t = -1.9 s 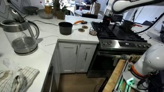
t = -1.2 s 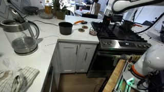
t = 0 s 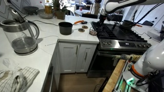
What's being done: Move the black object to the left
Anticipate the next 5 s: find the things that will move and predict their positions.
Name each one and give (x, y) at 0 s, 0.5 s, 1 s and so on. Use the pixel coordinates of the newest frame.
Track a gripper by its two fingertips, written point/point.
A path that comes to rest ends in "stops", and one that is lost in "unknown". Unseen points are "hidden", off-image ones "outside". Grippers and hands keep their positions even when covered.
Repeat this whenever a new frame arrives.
black wire basket: (93, 31) (93, 31) (93, 31) (93, 31) (93, 31) (93, 31) (92, 30) (90, 29) (89, 28) (86, 28) (82, 30)
gripper: (100, 27)/(97, 30) (97, 29)/(94, 31) (94, 30)/(92, 32) (92, 32)/(91, 33) (91, 32)/(91, 33) (91, 32)/(91, 32) (90, 31)/(90, 32) (89, 29)/(89, 29) (88, 28)/(88, 29) (87, 29)/(87, 30) (82, 32)/(82, 32)

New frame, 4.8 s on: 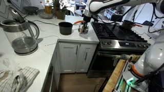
black wire basket: (83, 29) (79, 30) (75, 30) (70, 31) (67, 31) (63, 31) (60, 30) (59, 30) (61, 31) stops
dark saucepan with orange handle: (67, 28) (66, 28) (66, 28) (65, 28) (65, 27) (64, 27) stops
gripper: (83, 32)/(83, 32) (79, 32)/(79, 32) (76, 33)/(76, 33) (73, 33)/(73, 34) (70, 34)/(70, 34) (67, 33)/(67, 34) (63, 32)/(63, 32) (63, 33)/(63, 33) (64, 34)/(64, 34) (64, 34)/(65, 34) (62, 32)/(64, 34)

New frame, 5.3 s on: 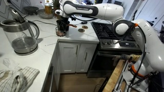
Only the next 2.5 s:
gripper: (61, 30)/(64, 33) (61, 23)/(63, 28) (68, 19)/(69, 22) (77, 16)/(75, 19) (87, 19)/(83, 21) (88, 20)/(85, 22)

